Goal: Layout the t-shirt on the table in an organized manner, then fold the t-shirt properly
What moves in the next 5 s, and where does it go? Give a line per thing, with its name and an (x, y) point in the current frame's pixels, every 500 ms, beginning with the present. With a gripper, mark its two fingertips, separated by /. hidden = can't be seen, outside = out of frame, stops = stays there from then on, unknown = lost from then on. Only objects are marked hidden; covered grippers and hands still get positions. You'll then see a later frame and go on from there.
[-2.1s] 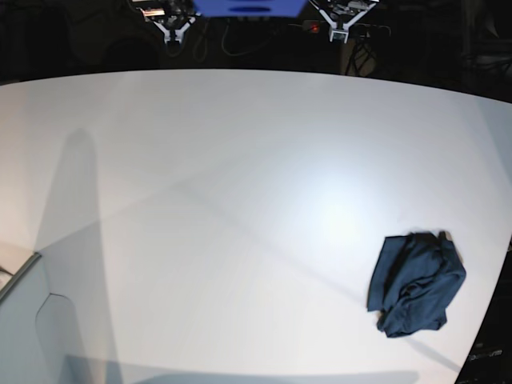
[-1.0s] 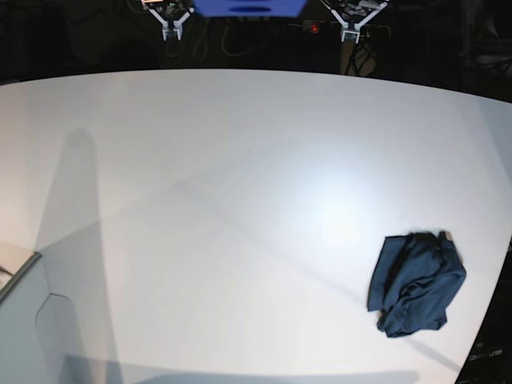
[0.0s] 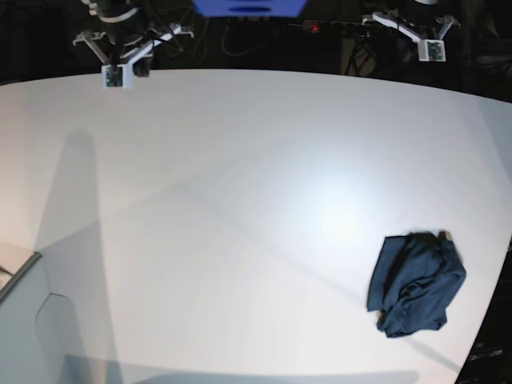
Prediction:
robot's left gripper: (403, 56)/(403, 56) (435, 116)/(414, 117) (436, 194)/(405, 205) (424, 223)/(398, 239) (426, 232)/(398, 245) (406, 256)/(406, 256) (392, 243)/(392, 243) (431, 237)/(395, 256) (431, 240)/(394, 262) (412, 254)/(384, 267) (414, 256)/(412, 258)
robot's right gripper: (146, 71)/(144, 71) (162, 126)/(160, 126) (174, 136)/(148, 137) (174, 133)/(148, 133) (173, 128)/(147, 128) (169, 120)/(144, 122) (169, 130)/(143, 131) stops

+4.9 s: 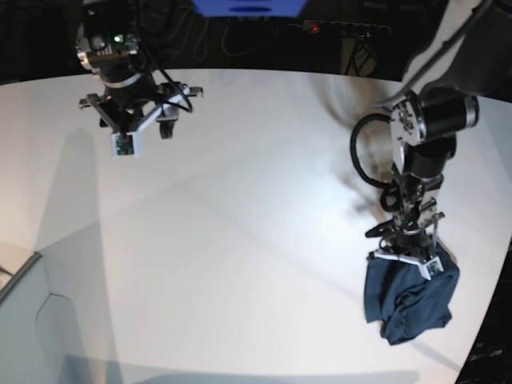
dark blue t-shirt: (411, 290) (395, 263) (351, 239) (288, 215) (284, 214) (284, 214) (284, 214) (344, 251) (366, 300) (368, 317) (427, 315)
robot's left gripper: (407, 258)/(405, 259) (394, 234)/(392, 236) (299, 225)/(296, 225) (291, 263)/(242, 258) (369, 228)/(329, 237) (383, 204)/(349, 217) (355, 212)/(347, 215) (382, 292)/(379, 293) outside outside outside
robot's right gripper: (169, 134)/(143, 135) (169, 134)/(143, 135) (165, 149)/(139, 150) (164, 146)/(138, 148) (164, 146)/(138, 148) (164, 147)/(138, 148) (164, 146)/(139, 148) (164, 147)/(138, 148) (164, 146)/(138, 147) (165, 144)/(139, 145) (168, 144)/(142, 145)

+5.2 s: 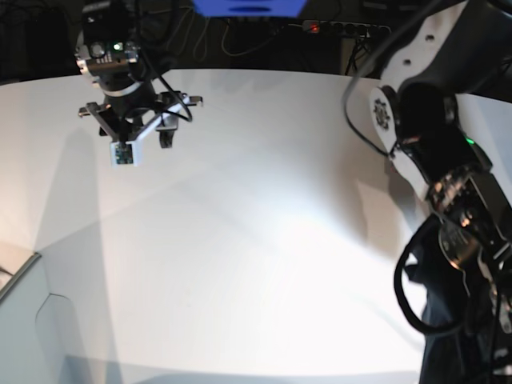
dark blue t-shirt: (461, 314) (389, 322) (331, 274) (300, 257) (280, 254) (280, 254) (280, 254) (286, 250) (301, 241) (315, 232) (320, 230)
robot's left gripper: outside outside outside (225, 296)/(183, 280) (419, 252)/(388, 266) (445, 199)/(421, 218) (421, 221)/(399, 235) (440, 241)/(439, 242) (470, 289)/(469, 290) (472, 203)/(471, 203) (468, 165)/(467, 166)
robot's right gripper: (168, 144)/(143, 144) (168, 143)/(142, 144) (141, 145)/(116, 144) (138, 148)/(113, 147) (147, 153)/(121, 151) (145, 152)/(120, 150) (149, 142)/(124, 141) (149, 143)/(124, 141) (149, 146)/(124, 144) (151, 167)/(125, 166) (216, 197)/(186, 200)

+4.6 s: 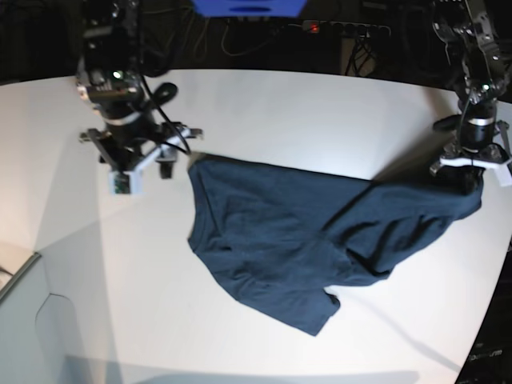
dark blue t-shirt: (318, 230) (320, 230) (322, 229) (320, 228) (310, 229) (278, 224) (287, 204) (291, 192) stops
robot's left gripper: (467, 189)/(466, 190) (467, 162)/(466, 163) (467, 163)/(466, 163) (468, 164)/(467, 165) (467, 166)/(466, 166) (441, 163)/(440, 163) (421, 98)/(420, 98) (430, 92)/(415, 100) (464, 107)/(451, 119) (456, 115)/(444, 127) (448, 116)/(447, 116)
robot's right gripper: (167, 175)/(141, 174) (224, 205)/(194, 210) (221, 202)/(198, 206) (226, 188)/(224, 189) (159, 221)/(157, 221) (95, 214)/(93, 214) (95, 204)/(93, 203) (101, 190)/(100, 190) stops

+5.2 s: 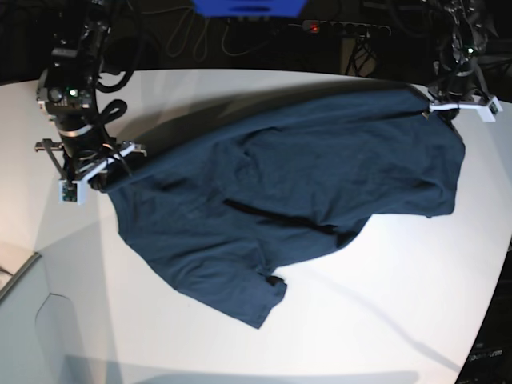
dark blue t-shirt: (290, 189) (290, 189) (290, 189) (290, 189) (285, 200) (277, 219) (281, 219) (287, 218) (249, 275) (182, 351) (225, 345)
robot's left gripper: (450, 117)/(450, 117) (469, 148)/(469, 148) (456, 117)/(442, 132) (445, 120)/(444, 121) (458, 133)/(458, 134) (504, 180)/(503, 181) (497, 131)/(497, 132) (491, 201)/(490, 202) outside outside outside
robot's right gripper: (103, 187)/(101, 187) (103, 188)/(101, 188) (103, 189)/(101, 188) (102, 188)/(101, 188) (102, 189)/(100, 189) (98, 204)/(97, 204) (107, 166)/(105, 165) (118, 204)/(116, 204) (85, 365)/(83, 365) outside outside

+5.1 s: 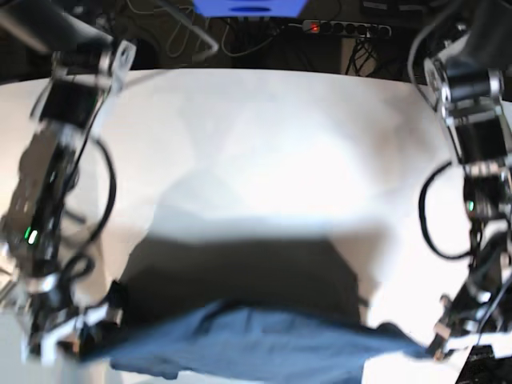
dark blue t-shirt: (244, 336) (268, 264) (269, 243) (268, 237) (266, 231) (266, 228) (266, 228) (266, 227) (265, 221) (265, 209) (268, 203)
robot's left gripper: (438, 359)/(437, 359) (450, 215)/(449, 216) (462, 185)/(462, 186) (463, 184)/(462, 184) (457, 160)/(457, 161) (457, 157)/(457, 157) (457, 158)/(456, 158) (456, 157)/(456, 158) (456, 150)/(456, 151) (457, 141)/(457, 142) (453, 102)/(439, 126)
robot's right gripper: (80, 361)/(78, 361) (146, 181)/(145, 181) (115, 149)/(113, 149) (108, 123)/(107, 124) (97, 136)/(73, 136) (163, 156)/(135, 163) (157, 152)/(136, 156) (142, 157)/(141, 157) (143, 100)/(141, 100) (136, 67)/(134, 67) (130, 59)/(111, 62)

